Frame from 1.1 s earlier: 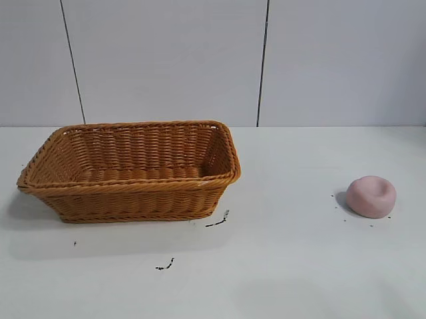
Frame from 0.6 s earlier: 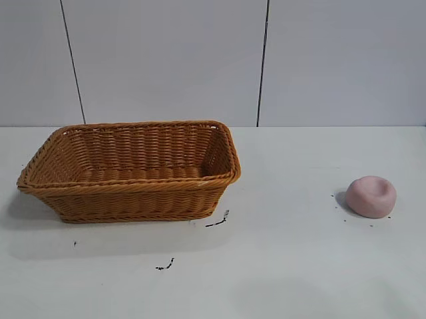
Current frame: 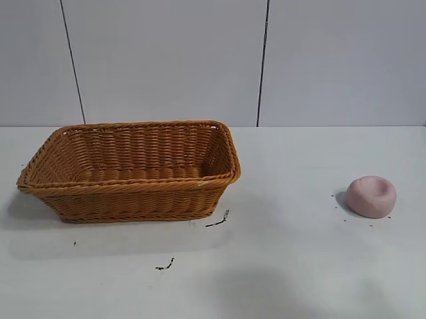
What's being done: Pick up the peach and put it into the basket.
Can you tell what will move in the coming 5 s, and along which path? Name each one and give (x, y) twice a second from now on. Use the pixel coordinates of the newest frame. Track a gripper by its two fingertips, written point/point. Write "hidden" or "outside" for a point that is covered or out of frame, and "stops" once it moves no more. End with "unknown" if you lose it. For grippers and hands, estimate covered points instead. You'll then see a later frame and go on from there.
pink peach: (371, 197) (371, 197) (371, 197) (371, 197) (371, 197) (342, 152) (304, 94) (266, 36) (215, 87) (163, 144) (133, 177)
black robot gripper: outside outside (348, 113)/(417, 111) (344, 154)/(407, 151) (340, 195)/(398, 192) (317, 160)/(363, 155) (288, 101)/(319, 95) (259, 42)/(276, 34) (203, 73)/(237, 62) (147, 108)/(198, 94) (153, 115)/(212, 103)

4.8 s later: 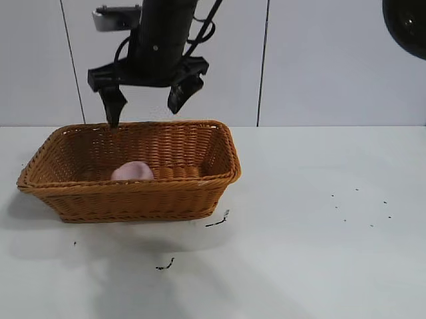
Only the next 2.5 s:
black robot gripper: (113, 128)/(174, 113) (213, 94)/(269, 87) (293, 69)/(349, 67) (342, 56)/(405, 54) outside outside

